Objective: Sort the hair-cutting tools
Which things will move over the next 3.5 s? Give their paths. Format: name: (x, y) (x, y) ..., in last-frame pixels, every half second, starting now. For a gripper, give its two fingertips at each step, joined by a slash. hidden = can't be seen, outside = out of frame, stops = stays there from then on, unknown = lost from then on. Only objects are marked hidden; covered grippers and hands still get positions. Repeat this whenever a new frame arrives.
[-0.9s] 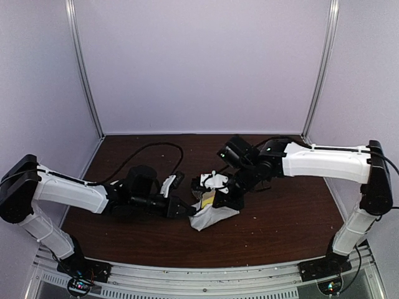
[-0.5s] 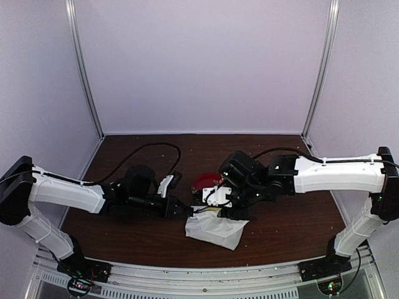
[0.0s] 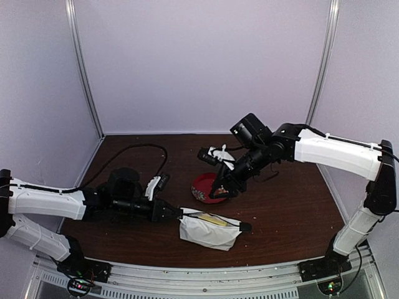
white zipper pouch: (211, 229) (213, 229) (214, 229) (214, 229) (207, 227) (196, 218) (193, 215) (193, 214)
robot's left gripper: (179, 213)/(179, 213) (182, 213)/(182, 213) (186, 213)/(186, 213) (186, 213)/(186, 213) (180, 213)/(180, 213) (161, 207)/(161, 207) (147, 187)/(163, 191) (108, 140)/(134, 144)
robot's right gripper: (210, 198)/(213, 188) (198, 221)/(202, 216) (195, 218)/(198, 215) (197, 214)/(198, 214) (206, 214)/(206, 214) (230, 206)/(230, 206) (239, 183)/(241, 179) (284, 127)/(301, 116)

